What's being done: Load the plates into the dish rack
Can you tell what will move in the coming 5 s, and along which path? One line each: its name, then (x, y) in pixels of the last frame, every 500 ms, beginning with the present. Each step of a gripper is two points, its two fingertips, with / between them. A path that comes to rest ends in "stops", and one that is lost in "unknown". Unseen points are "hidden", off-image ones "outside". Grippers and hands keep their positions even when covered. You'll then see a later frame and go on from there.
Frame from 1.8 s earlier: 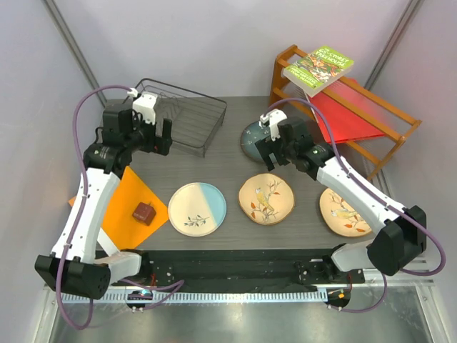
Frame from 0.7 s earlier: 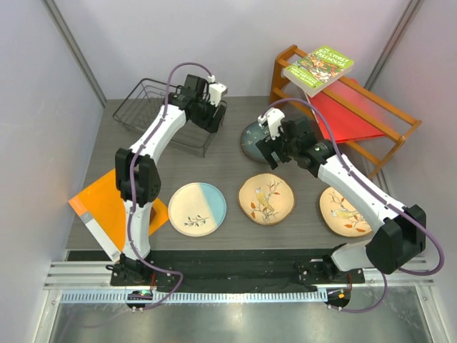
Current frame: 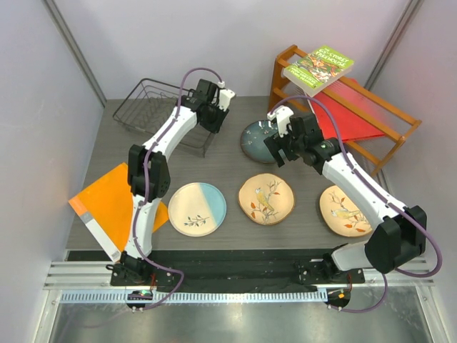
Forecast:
black wire dish rack: (172, 117) (177, 124) (186, 127) (201, 125) (205, 123) stops
robot's left gripper: (215, 128)/(219, 131) (215, 136)/(215, 136) (203, 166)/(204, 166) (201, 162)/(201, 162) (205, 157)/(205, 157) (193, 133)/(203, 158) (143, 160)/(166, 161) (168, 192)/(178, 189) (166, 193)/(175, 190) (170, 195)/(175, 193) (175, 196)/(177, 195)
robot's right gripper: (276, 156)/(297, 141) (276, 156)/(296, 142) (276, 161)/(296, 147) (276, 163)/(295, 149) (276, 165)/(295, 151) (276, 165)/(295, 151) (254, 175)/(271, 167) (226, 190)/(239, 185) (215, 192)/(228, 187) (214, 196)/(227, 191) (210, 198)/(223, 193)

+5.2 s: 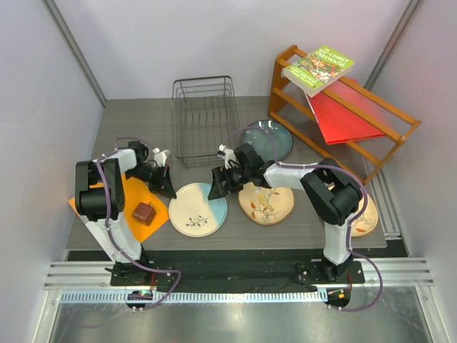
cream and light blue plate: (198, 210) (196, 209) (192, 212) (198, 200) (203, 129) (216, 86) (226, 79) (226, 87) hidden (226, 99) (226, 99)
robot's left gripper: (176, 197)/(176, 197) (174, 193)/(175, 193) (171, 192)/(173, 193) (151, 163)/(165, 169) (126, 149)/(150, 152) (124, 154)/(149, 152) (126, 158)/(150, 156) (127, 160)/(150, 158) (126, 161)/(150, 159) (134, 159)/(156, 155) (168, 191)/(184, 186)
robot's right gripper: (209, 199)/(221, 194) (206, 202)/(216, 197) (209, 204)/(210, 204) (214, 192)/(216, 191) (214, 126)/(216, 124) (231, 83)/(234, 82) (234, 85)/(237, 85) (231, 89)/(234, 89) (223, 98)/(233, 97) (237, 118)/(253, 110) (254, 196)/(257, 189)

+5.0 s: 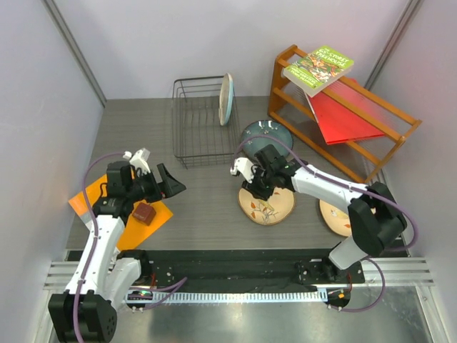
tan plate with bird painting: (266, 199) (262, 201) (225, 213) (223, 214) (223, 214) (224, 213) (224, 212) (221, 210) (221, 209) (221, 207) (223, 204)
robot's left gripper: (169, 191)/(185, 186) (168, 193)/(185, 187) (157, 183)/(176, 176) (170, 207)/(185, 196) (187, 215)/(199, 207) (201, 212)/(201, 211) (201, 210)/(202, 210) (199, 210)/(199, 209) (199, 209)/(199, 209) (198, 207)/(198, 207) (204, 197)/(204, 197)
robot's right gripper: (254, 197)/(257, 190) (241, 209)/(242, 202) (204, 215)/(204, 208) (231, 185)/(241, 177) (246, 197)/(256, 198) (241, 204)/(247, 209) (239, 205)/(243, 210) (235, 203)/(238, 207) (234, 202)/(237, 206) (231, 202)/(235, 205) (229, 203)/(233, 206)

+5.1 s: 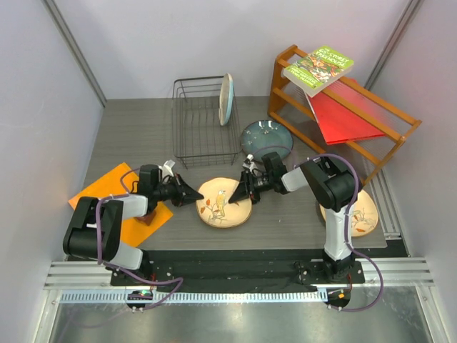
tan plate with bird painting: (224, 203) (225, 209) (227, 214) (230, 208) (237, 196) (224, 140) (191, 101) (182, 98) (211, 85) (215, 88) (215, 88)
robot's left gripper: (204, 197)/(204, 196) (205, 203)/(205, 203) (206, 206)/(207, 206) (206, 204)/(207, 203) (185, 171)/(196, 170) (145, 148)/(150, 146) (146, 156)/(146, 156) (152, 157)/(152, 157) (152, 156)/(153, 156) (153, 157)/(153, 157) (153, 160)/(154, 160)
robot's right gripper: (229, 203)/(232, 206) (232, 203)/(236, 206) (237, 201)/(240, 203) (238, 204)/(238, 204) (245, 185)/(246, 185) (229, 103)/(231, 103) (198, 98)/(200, 97) (196, 83)/(198, 83) (219, 78)/(222, 78) (220, 85)/(223, 84) (221, 84)/(223, 84)

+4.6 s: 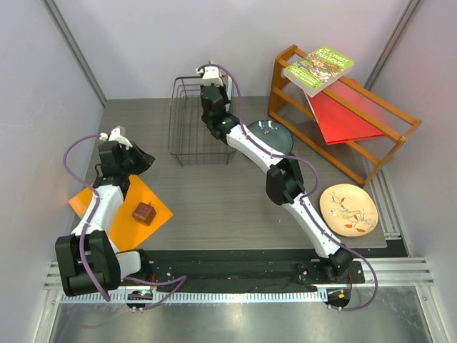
tan plate with bird painting: (215, 87) (215, 88) (214, 92) (213, 103) stops
robot's left gripper: (153, 157)/(153, 157) (153, 160)/(154, 160) (153, 160)/(154, 160) (153, 159)/(153, 159) (154, 159)/(154, 159) (146, 147)/(157, 140) (165, 150)/(173, 147) (160, 137)/(164, 135) (149, 122)/(155, 118) (156, 125)/(162, 120) (158, 126)/(165, 120)
robot's right gripper: (221, 84)/(224, 84) (220, 85)/(223, 85) (213, 90)/(216, 89) (209, 96)/(214, 95) (208, 94)/(214, 93) (223, 83)/(241, 77) (271, 135)/(272, 135) (271, 135)/(271, 135) (274, 155)/(274, 155) (277, 183)/(278, 182) (287, 191)/(293, 174)

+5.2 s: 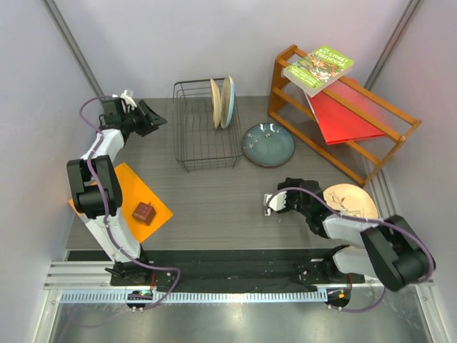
black wire dish rack: (207, 124) (207, 124) (207, 124) (207, 124) (207, 124) (207, 124) (207, 124) (207, 124) (218, 122) (225, 121) (225, 121)
cream and light blue plate: (227, 102) (227, 102) (227, 102) (227, 102) (227, 102) (227, 102) (227, 102) (227, 102) (236, 100) (242, 99) (243, 99)
tan plate with bird painting: (216, 104) (216, 104) (216, 104) (216, 104) (216, 104) (216, 104) (216, 104) (216, 104) (225, 102) (230, 101) (231, 101)
dark teal plate: (268, 145) (268, 145) (268, 147) (261, 181) (250, 208) stops
robot's left gripper: (158, 127)/(166, 121) (159, 132)/(167, 126) (159, 133)/(166, 128) (161, 134)/(168, 128) (163, 137)/(170, 131) (164, 138)/(171, 132) (164, 137)/(171, 131) (167, 123)/(167, 123) (186, 118)/(187, 118) (183, 122)/(191, 120) (176, 147)/(189, 140)
robot's right gripper: (285, 192)/(286, 179) (275, 173)/(275, 162) (269, 165)/(269, 165) (271, 198)/(271, 198) (265, 225)/(265, 225) (266, 232)/(261, 220) (262, 199)/(263, 181) (255, 131)/(258, 129) (257, 116)/(259, 116) (256, 125)/(264, 123) (270, 174)/(285, 178)

